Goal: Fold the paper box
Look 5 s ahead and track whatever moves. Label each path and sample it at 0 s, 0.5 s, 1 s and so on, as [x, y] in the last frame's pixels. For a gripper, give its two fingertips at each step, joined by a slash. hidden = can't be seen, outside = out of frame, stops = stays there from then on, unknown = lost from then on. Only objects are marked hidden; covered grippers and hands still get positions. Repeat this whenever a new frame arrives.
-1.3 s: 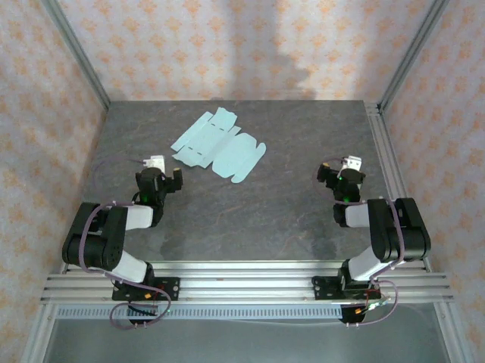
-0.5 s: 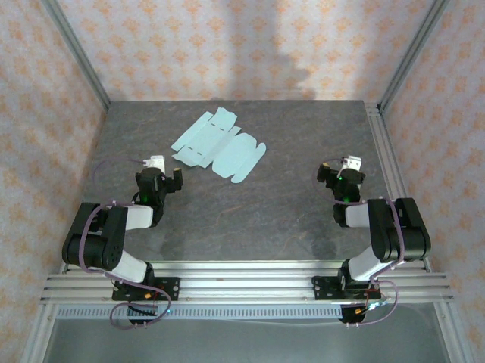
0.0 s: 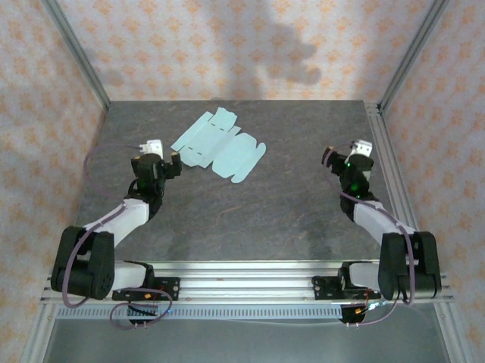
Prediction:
light blue paper box blank: [220, 145] [220, 147] [220, 148] [220, 154] [219, 163] [219, 163] [229, 163] [245, 162] [270, 169] [270, 169] [261, 167]
robot's left gripper: [144, 157]/[172, 154] [184, 138]/[209, 133] [228, 159]/[250, 155] [227, 170]/[249, 170] [215, 169]/[239, 168] [171, 181]/[193, 170] [163, 188]/[185, 176] [168, 189]/[191, 179] [178, 183]/[201, 174] [180, 183]/[204, 174] [177, 180]/[201, 170]
robot's right gripper: [333, 150]/[359, 157] [299, 148]/[324, 153] [292, 156]/[316, 161] [292, 156]/[317, 161] [286, 158]/[309, 164] [242, 145]/[261, 147] [217, 143]/[233, 148] [249, 143]/[265, 151] [281, 157]/[301, 165] [280, 176]/[301, 183] [253, 187]/[273, 193]

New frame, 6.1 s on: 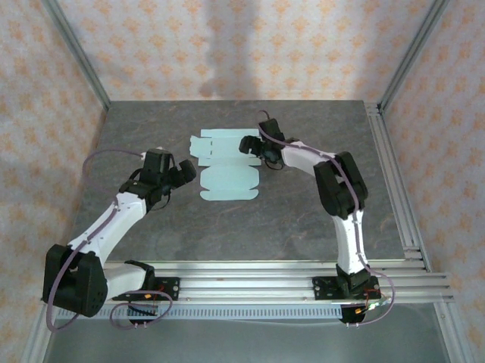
light blue paper box blank: [230, 163] [238, 163] [266, 170] [266, 177] [260, 176] [254, 176] [250, 175] [250, 174] [250, 174] [250, 174] [247, 179]
robot's left gripper: [165, 180]/[189, 169] [164, 181]/[188, 169] [173, 183]/[198, 173] [224, 182]/[244, 176] [244, 195]/[259, 191] [212, 187]/[227, 182] [241, 177]/[253, 173] [239, 178]/[249, 175] stops
robot's right gripper: [244, 147]/[264, 153] [250, 149]/[270, 157] [285, 168]/[304, 180] [291, 163]/[310, 175] [290, 150]/[310, 160] [285, 152]/[307, 158] [277, 154]/[296, 160] [275, 154]/[286, 159] [276, 156]/[280, 158] [279, 158]/[282, 158] [285, 164]/[285, 164]

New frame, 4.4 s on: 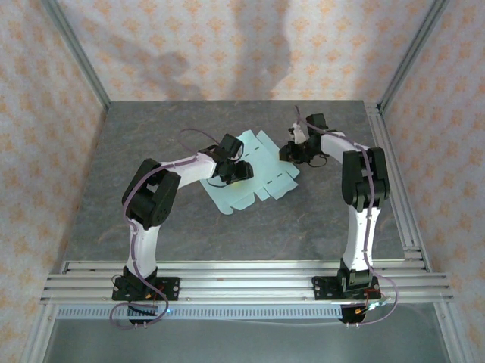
light blue paper box blank: [250, 173] [248, 178] [245, 182] [244, 186] [245, 185] [248, 185] [252, 184] [247, 186] [243, 188] [239, 191] [237, 195]
robot's left gripper: [240, 178]/[250, 176] [238, 180]/[249, 177] [236, 174]/[247, 172] [235, 188]/[242, 186] [235, 187]/[242, 185] [231, 187]/[243, 184] [195, 178]/[210, 172] [193, 180]/[211, 173] [205, 166]/[224, 161] [232, 140]/[251, 138] [248, 140]/[265, 140]
robot's right gripper: [279, 159]/[282, 160] [283, 164]/[283, 164] [279, 181]/[279, 181] [278, 182]/[284, 182] [276, 176]/[281, 176] [283, 176]/[283, 176] [283, 176]/[284, 176] [283, 175]/[283, 175] [273, 171]/[273, 171] [269, 170]/[269, 170] [265, 173]/[265, 173]

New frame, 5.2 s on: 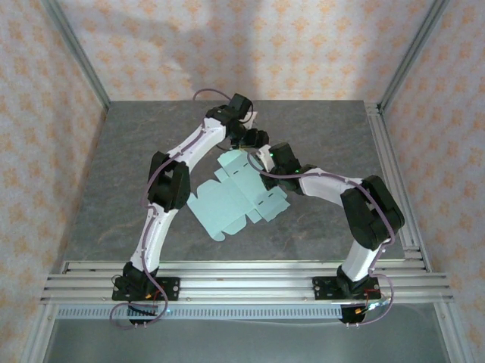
robot's left gripper: [248, 146]/[265, 146] [250, 158]/[261, 157] [250, 163]/[258, 160] [254, 160]/[258, 159] [256, 159]/[257, 159] [240, 159]/[254, 153] [205, 156]/[226, 148] [208, 159]/[226, 156] [221, 169]/[235, 168] [228, 171]/[242, 170] [242, 177]/[255, 178]

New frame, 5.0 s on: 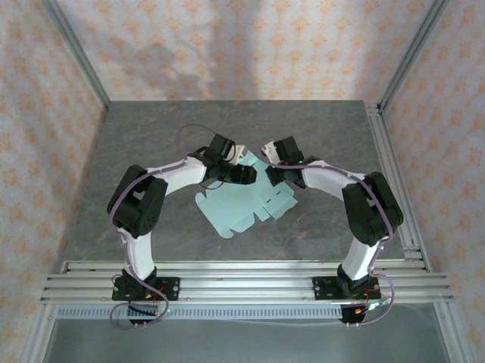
light blue paper box blank: [245, 196] [243, 192] [242, 190] [242, 189] [242, 188] [245, 188] [246, 188] [246, 188] [245, 188] [245, 180] [243, 185]
robot's left gripper: [242, 177]/[255, 178] [242, 179]/[255, 179] [239, 172]/[252, 172] [240, 178]/[253, 178] [219, 158]/[236, 158] [208, 197]/[224, 195] [201, 203]/[218, 202] [200, 204]/[217, 203] [200, 204]/[217, 203] [197, 199]/[216, 197] [184, 187]/[203, 181]

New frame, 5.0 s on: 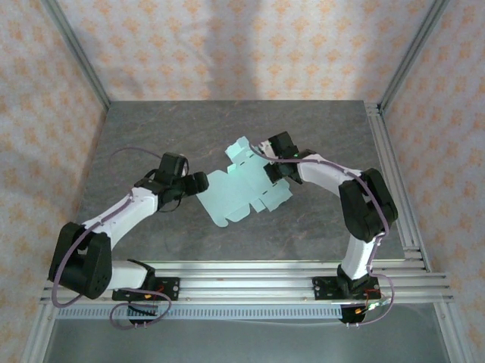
robot's left gripper: [184, 187]/[204, 182] [182, 170]/[200, 162] [183, 156]/[202, 149] [184, 157]/[202, 149] [188, 146]/[206, 139] [202, 149]/[215, 144] [209, 160]/[219, 156] [211, 155]/[218, 153] [216, 158]/[223, 157] [218, 160]/[225, 160] [217, 164]/[225, 164]
robot's right gripper: [273, 168]/[274, 168] [272, 161]/[272, 161] [267, 157]/[267, 157] [257, 161]/[257, 161] [256, 164]/[256, 164] [256, 166]/[256, 166] [256, 166]/[256, 166] [258, 167]/[258, 167] [259, 167]/[259, 167] [257, 164]/[257, 164] [256, 163]/[256, 163]

